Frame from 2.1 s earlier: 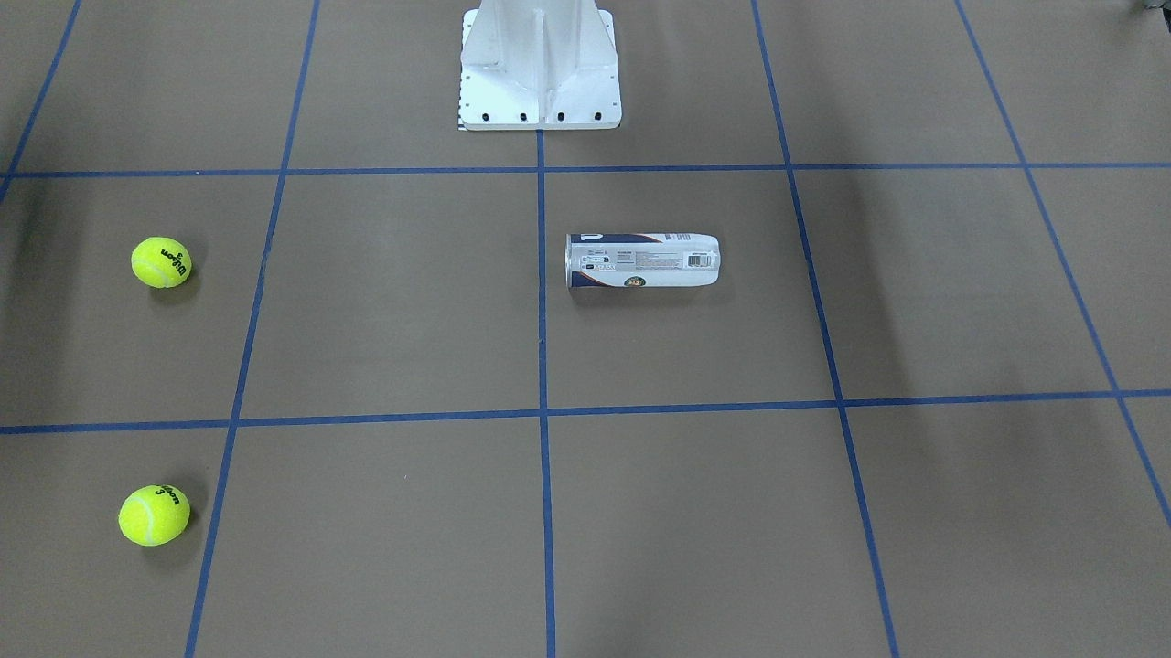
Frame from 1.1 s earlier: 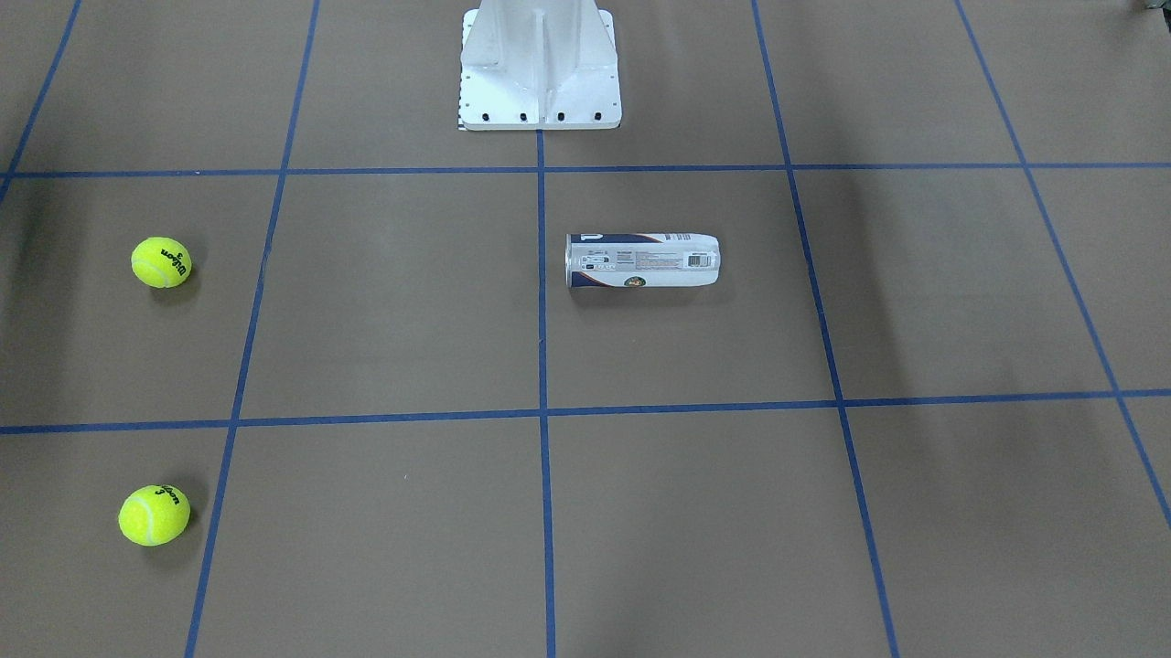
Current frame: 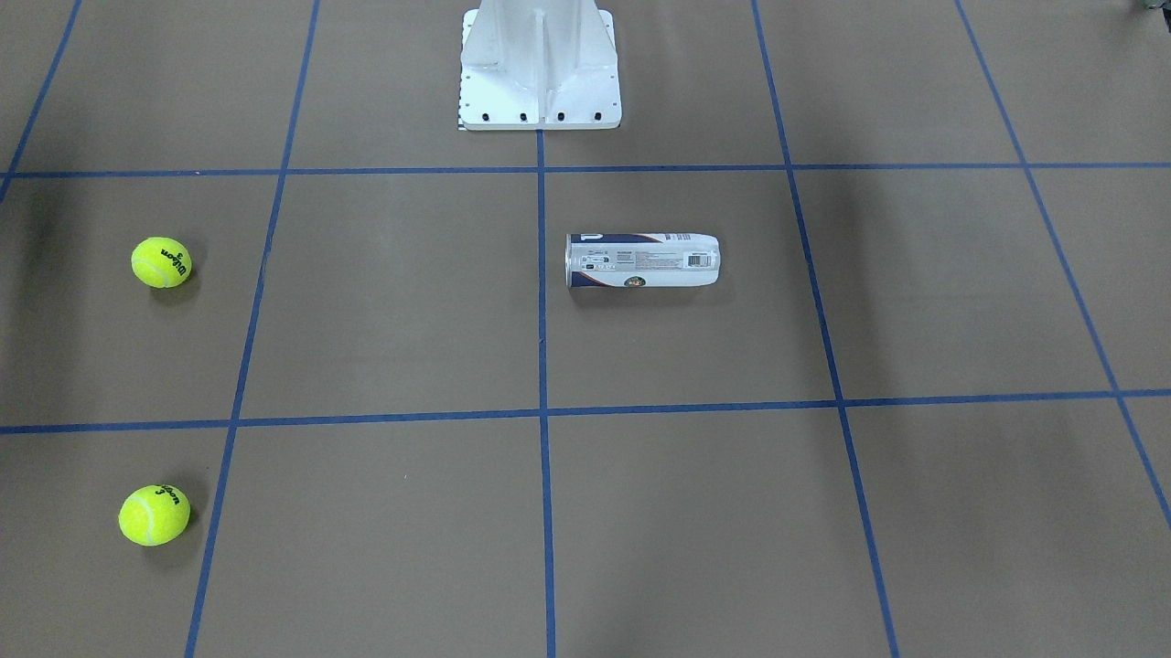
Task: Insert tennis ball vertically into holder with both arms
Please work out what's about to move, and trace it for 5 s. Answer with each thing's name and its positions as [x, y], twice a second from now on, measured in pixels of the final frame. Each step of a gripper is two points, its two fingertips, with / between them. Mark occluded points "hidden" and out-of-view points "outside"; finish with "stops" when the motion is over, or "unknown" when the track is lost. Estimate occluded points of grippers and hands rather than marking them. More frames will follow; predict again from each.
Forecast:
robot's left gripper: outside outside outside/[1125, 299] [982, 368]/[914, 312] [783, 356]/[738, 296] [641, 302]/[614, 242] [581, 266]/[563, 207] [574, 263]/[559, 206] [588, 265]/[580, 212] [579, 260]/[574, 209] [578, 267]/[573, 217]

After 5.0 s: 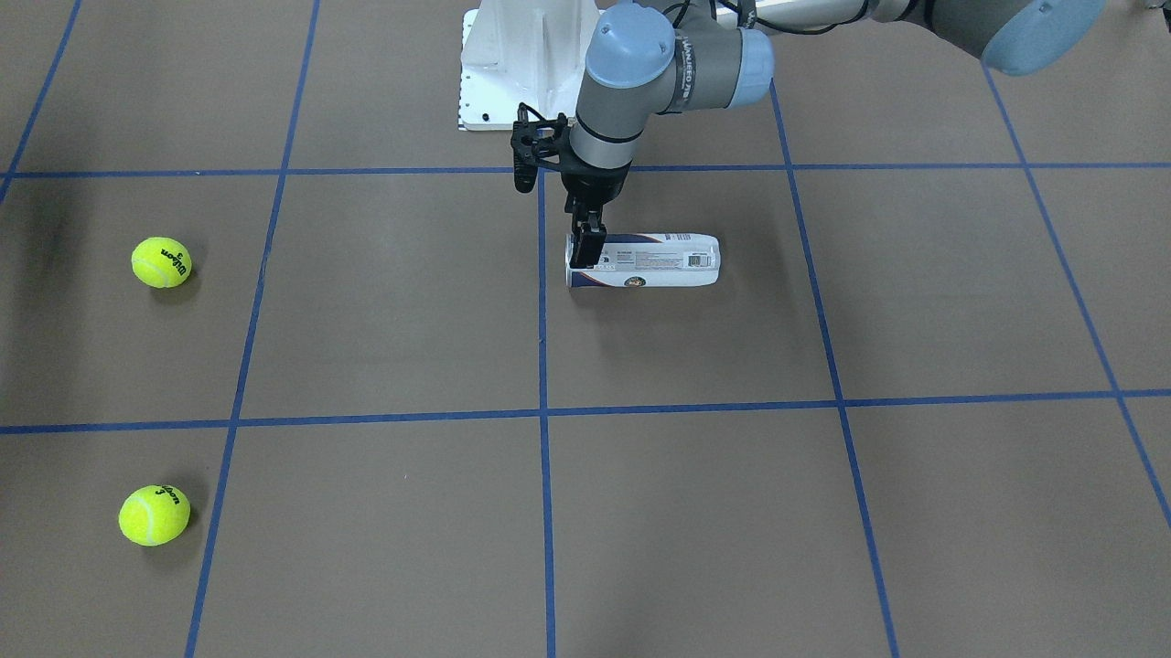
white tennis ball can: [642, 261] [642, 261] [642, 261] [642, 261] [640, 261] [625, 261] [581, 259] [537, 258] [510, 258] [505, 261] [520, 267]
robot's left gripper: [578, 266]/[573, 216] [576, 283]/[571, 233] [577, 293]/[572, 243] [579, 295]/[574, 245] [578, 292]/[574, 250] [561, 289]/[558, 250] [518, 289]/[512, 248] [481, 269]/[465, 224] [475, 261]/[450, 212] [492, 260]/[463, 209] [512, 268]/[484, 220]

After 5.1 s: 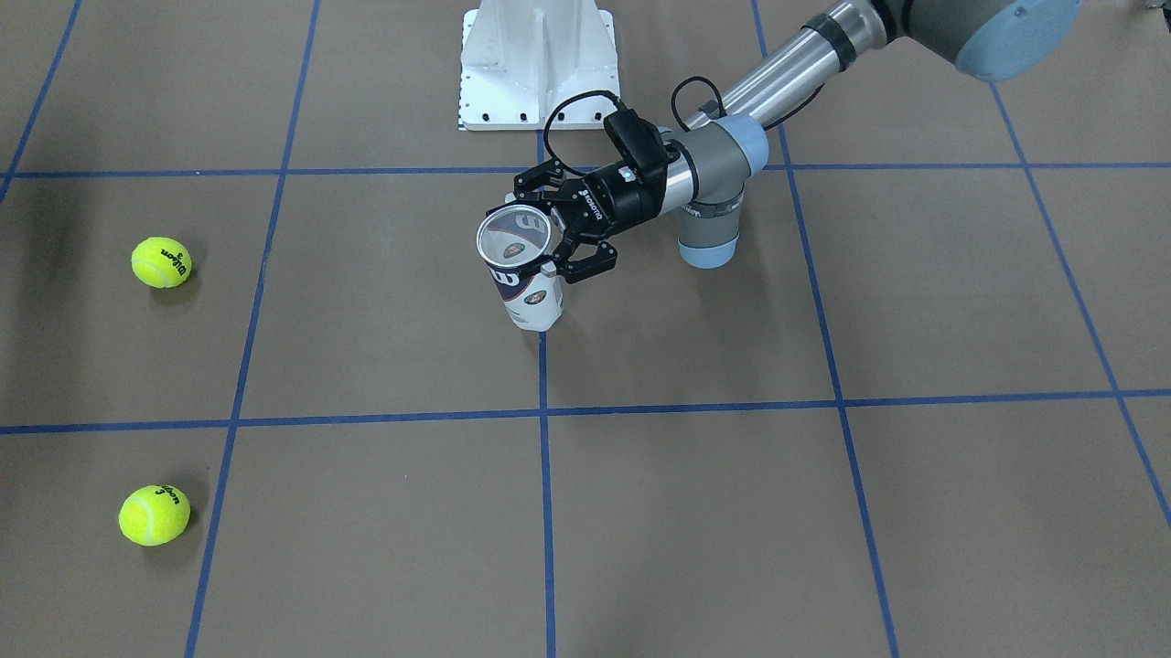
yellow tennis ball: [161, 263] [161, 263] [161, 263] [161, 263] [161, 263] [161, 263] [161, 263] [161, 263] [164, 262] [180, 257] [229, 244]
robot's right gripper: outside outside outside [12, 303]/outside [125, 273]/[57, 277] [163, 257]/[98, 259] [176, 250]/[111, 254] [188, 255]/[123, 259] [192, 264]/[134, 268] [207, 258]/[161, 264] [227, 253]/[183, 266]

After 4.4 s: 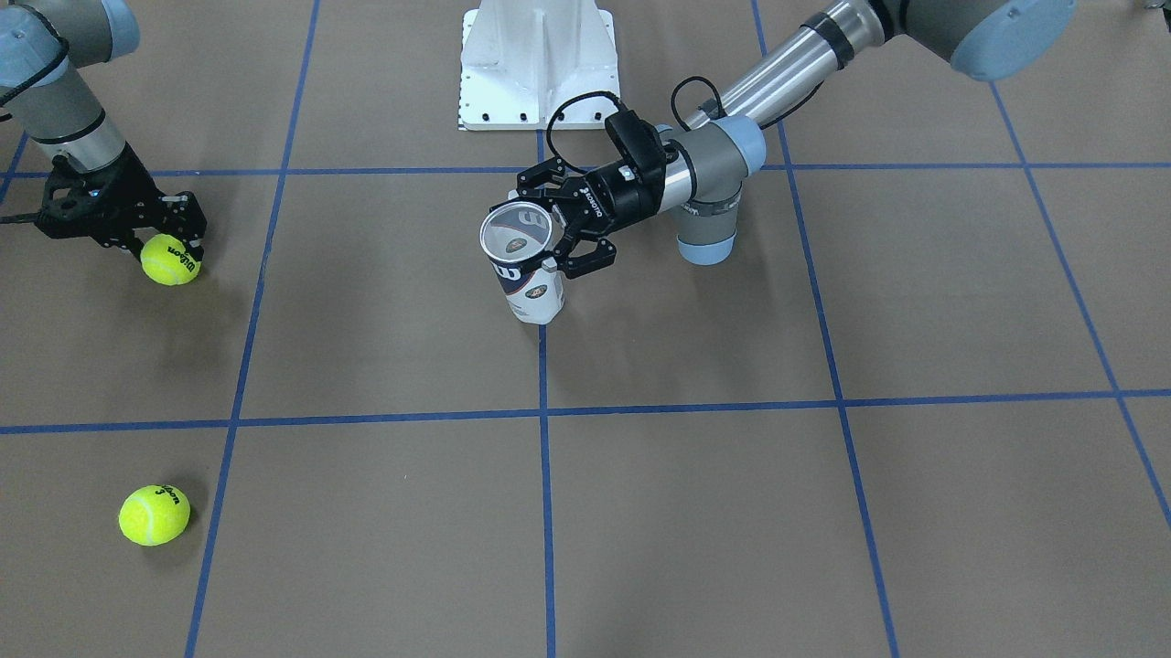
yellow tennis ball: [170, 260] [219, 247] [268, 234] [349, 216] [448, 199] [493, 196] [512, 202] [513, 213] [515, 225] [517, 231] [520, 234]
robot's right gripper: [200, 261]/[154, 265] [224, 256]/[180, 267] [274, 234]/[231, 252] [394, 201]/[344, 216] [506, 194]/[451, 202] [543, 198]/[488, 202] [541, 201]/[486, 203] [542, 203]/[482, 205] [550, 197]/[475, 199] stops

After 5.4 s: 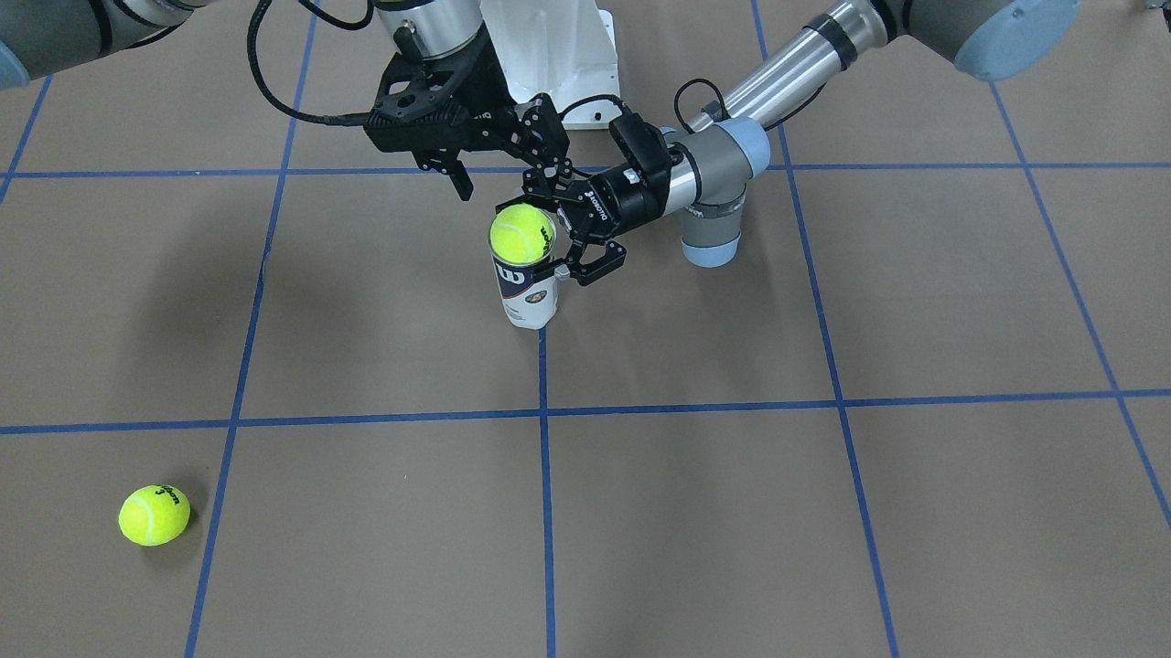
robot's left gripper: [531, 274]/[498, 217] [530, 271]/[497, 211] [545, 274]/[512, 216] [553, 277]/[519, 221] stops
robot's right gripper: [550, 195]/[474, 198] [549, 192]/[473, 196] [547, 192]/[471, 196] [544, 194]/[468, 197] [512, 205]/[435, 210] [428, 248]/[347, 257] [308, 324]/[220, 338] [204, 437]/[115, 457] [136, 489]/[46, 510] [136, 511]/[46, 532] [151, 529]/[66, 547]

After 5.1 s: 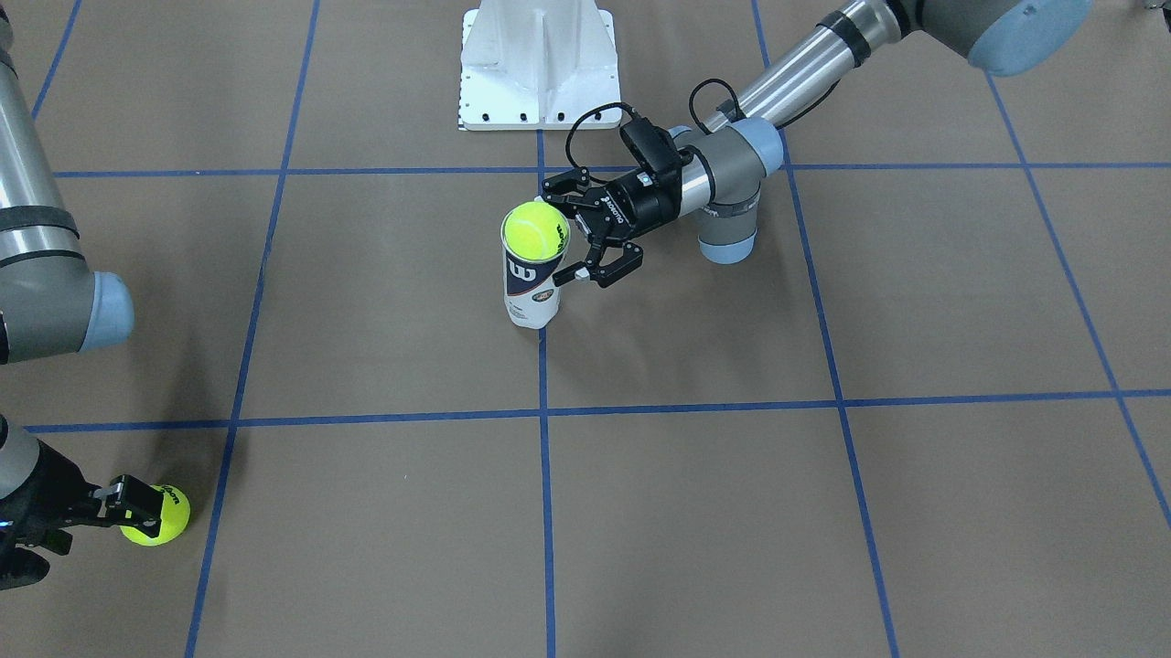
yellow tennis ball: [154, 515] [154, 515] [154, 515] [149, 520] [157, 513] [224, 451] [350, 334] [408, 267] [445, 217] [478, 178] [498, 183]
robot's right gripper: [154, 531]/[70, 548] [178, 527]/[99, 541] [205, 510]/[129, 523] [193, 511]/[136, 521] [192, 517]/[135, 528] [246, 464]/[186, 471] [389, 341]/[330, 345] [493, 233]/[433, 237] [505, 196]/[444, 199] [519, 189]/[459, 191] [539, 194]/[480, 195]

